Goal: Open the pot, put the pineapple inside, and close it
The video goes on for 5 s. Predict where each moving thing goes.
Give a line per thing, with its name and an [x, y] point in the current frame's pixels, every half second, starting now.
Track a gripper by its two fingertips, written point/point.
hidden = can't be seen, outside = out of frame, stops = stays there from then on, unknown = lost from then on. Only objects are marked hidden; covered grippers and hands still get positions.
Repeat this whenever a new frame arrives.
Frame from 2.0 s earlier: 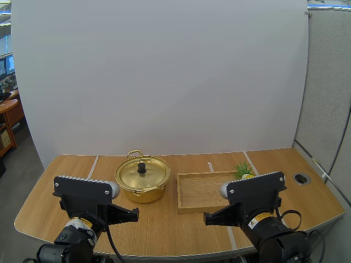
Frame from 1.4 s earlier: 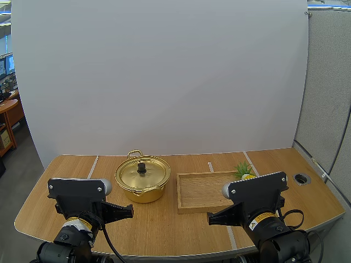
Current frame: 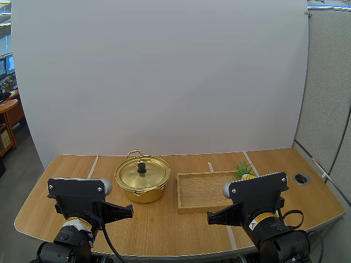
left gripper: [93, 191]/[95, 191] [90, 179]/[92, 179] [69, 146]/[71, 146] [81, 143]/[84, 144] [94, 140]/[97, 141] [112, 142]/[115, 142] [113, 159]/[126, 138] [122, 163]/[136, 145] [133, 157]/[147, 143] [137, 159]/[151, 149] [137, 168]/[150, 164]
right gripper: [240, 192]/[242, 191] [241, 185]/[243, 184] [250, 140]/[252, 138] [247, 153]/[249, 151] [244, 166]/[246, 164] [240, 176]/[242, 174] [234, 186]/[229, 163] stops

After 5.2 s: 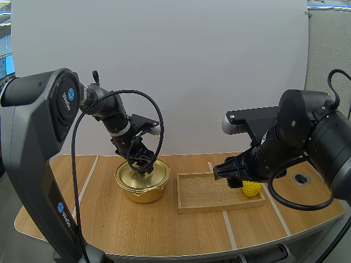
gold pot lid with black knob: [143, 173] [141, 165] [140, 156] [137, 131] [126, 47] [111, 0] hidden hidden hidden hidden hidden
left gripper: [137, 172]/[150, 170] [137, 163]/[148, 160] [136, 154]/[145, 151] [134, 129]/[141, 125] [126, 59]/[133, 54] outside outside outside outside outside outside
right gripper: [233, 187]/[228, 162] [233, 187]/[228, 162] [233, 187]/[228, 162] [233, 187]/[228, 162] [233, 187]/[228, 162] [233, 184]/[228, 159] [236, 177]/[235, 156] [242, 176]/[254, 163] [245, 179]/[259, 169] [245, 181]/[259, 173] [244, 184]/[259, 176]

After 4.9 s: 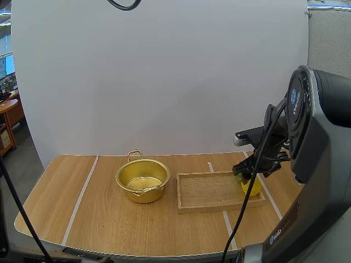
yellow toy pineapple: [248, 181] [248, 181] [248, 181] [247, 180] [243, 169] [220, 146] [177, 149] [148, 155] [143, 165] [144, 170] [145, 175]
right gripper: [245, 184]/[259, 175] [244, 187]/[259, 179] [243, 189]/[259, 181] [242, 189]/[258, 181] [238, 178]/[254, 170] [217, 157]/[231, 145] [175, 161]/[188, 149] [146, 167]/[159, 156] [141, 175]/[153, 165] [142, 180]/[154, 169] [143, 185]/[154, 174]

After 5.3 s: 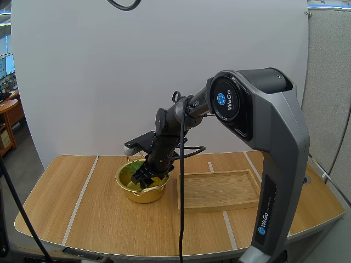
right gripper: [144, 188]/[155, 176] [143, 183]/[154, 170] [141, 152]/[151, 144] [151, 136]/[166, 130] [178, 120]/[199, 123] [201, 166]/[206, 152] [218, 200]/[218, 172] [220, 213]/[227, 182] [217, 219]/[224, 191] stops

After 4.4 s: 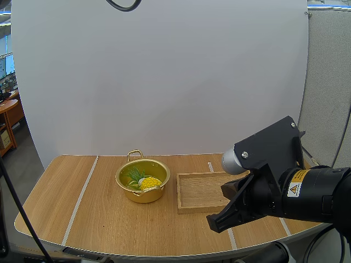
gold pot lid with black knob: hidden [124, 10] [129, 42] [134, 96] [137, 140] [139, 163] [141, 167] [143, 172] stops
left gripper: outside [118, 5]/[127, 2] [125, 37]/[133, 34] [131, 92]/[138, 89] [134, 136]/[141, 133] [135, 160]/[142, 157] [137, 163]/[144, 161] [139, 169]/[146, 166] [139, 170]/[146, 168] [139, 171]/[146, 169] [133, 170]/[146, 174]

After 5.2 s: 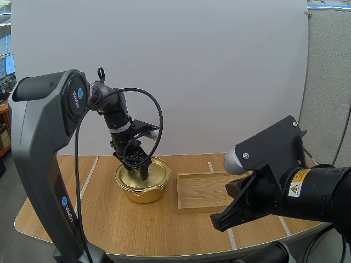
left gripper: [130, 169]/[145, 178] [124, 137]/[140, 137] [117, 106]/[135, 97] [106, 90]/[127, 76] [86, 99]/[113, 85] [67, 107]/[100, 94] [69, 143]/[99, 127] [71, 179]/[99, 161] [65, 187]/[94, 169] [63, 162]/[90, 142] [69, 161]/[95, 135]
right gripper: [222, 218]/[229, 189] [222, 218]/[229, 189] [222, 218]/[229, 189] [222, 218]/[229, 189] [222, 218]/[229, 189] [222, 218]/[229, 188] [221, 217]/[231, 188] [220, 216]/[233, 187] [219, 215]/[233, 186] [220, 185]/[235, 157] [220, 180]/[236, 157]

